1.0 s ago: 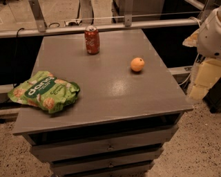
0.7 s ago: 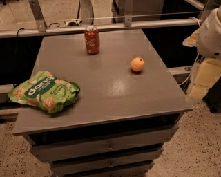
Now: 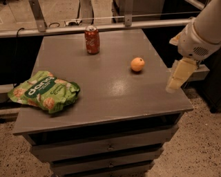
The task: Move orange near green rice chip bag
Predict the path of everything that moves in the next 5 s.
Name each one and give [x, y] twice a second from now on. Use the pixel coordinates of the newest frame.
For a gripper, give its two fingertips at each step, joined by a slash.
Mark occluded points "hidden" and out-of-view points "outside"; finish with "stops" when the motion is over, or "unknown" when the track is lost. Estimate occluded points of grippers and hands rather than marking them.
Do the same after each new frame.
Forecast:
orange fruit: [137, 65] [137, 65] [137, 65] [137, 65] [137, 64] [138, 62] [142, 56] [140, 56] [126, 59] [107, 66] [92, 69]
robot gripper with yellow fingers: [170, 42]/[170, 91] [163, 43]/[159, 86] [155, 45]/[148, 81] [148, 48]/[140, 77] [140, 55]/[137, 73] [136, 58]/[135, 68] [139, 53]/[138, 62] [137, 53]/[136, 62] [123, 56]/[123, 65] [105, 62]/[105, 72] [89, 66]/[90, 76]

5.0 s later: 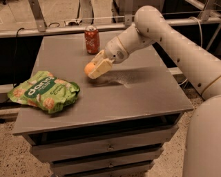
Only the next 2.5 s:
orange fruit: [92, 69] [86, 72] [84, 74] [85, 74] [82, 77] [79, 78]
robot gripper with yellow fingers: [89, 66]/[90, 76] [83, 68]/[85, 79] [82, 69]/[85, 81] [81, 69]/[86, 81] [82, 64]/[91, 83] [84, 59]/[95, 85]

